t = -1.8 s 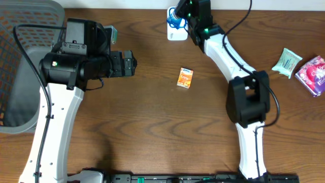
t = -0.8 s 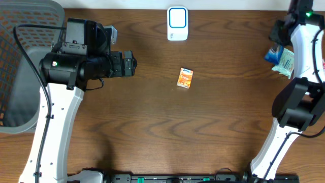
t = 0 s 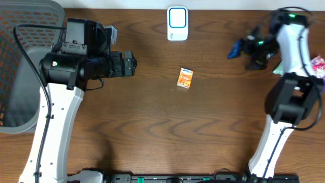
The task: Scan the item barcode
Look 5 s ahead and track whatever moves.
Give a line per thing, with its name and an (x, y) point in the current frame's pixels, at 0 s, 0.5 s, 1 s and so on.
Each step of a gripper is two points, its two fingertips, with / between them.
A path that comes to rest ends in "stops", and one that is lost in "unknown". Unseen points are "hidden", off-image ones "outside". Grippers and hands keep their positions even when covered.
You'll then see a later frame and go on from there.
blue cookie pack: (243, 49) (261, 50) (268, 50) stops
small orange tissue pack: (185, 78) (185, 78) (185, 78) (184, 76) (180, 76) (182, 77) (182, 77) (180, 76) (184, 63) (187, 52) hidden
robot's right gripper: (227, 58)/(244, 67) (179, 71)/(194, 71) (171, 76)/(183, 77) (181, 75)/(181, 75) (177, 67)/(177, 67) (199, 76)/(203, 80) (184, 76)/(193, 79) (183, 76)/(183, 76) (187, 64)/(187, 64) (190, 53)/(190, 53) outside

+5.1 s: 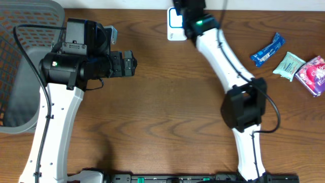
small orange tissue pack: hidden (183, 6) hidden (296, 44) stops
robot's right gripper: outside (185, 10)/(185, 10) (293, 27)/(293, 27) (289, 42)/(307, 48) (284, 33)/(311, 45) (255, 59)/(285, 67) (248, 127)/(279, 133) (247, 115)/(278, 118) (229, 110)/(259, 100) (229, 104)/(259, 96) (236, 101)/(265, 99)

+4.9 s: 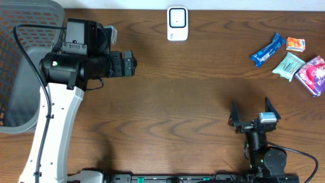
robot's left gripper: (109, 65)/(136, 63) (109, 65)/(136, 63) (109, 65)/(136, 63) (108, 66)/(134, 65) (106, 81)/(132, 84) (96, 99)/(123, 104) (91, 101)/(118, 106) (83, 102)/(110, 102) (81, 105)/(108, 104) stops
robot's right gripper: (234, 101)/(264, 98) (238, 103)/(267, 104) stops

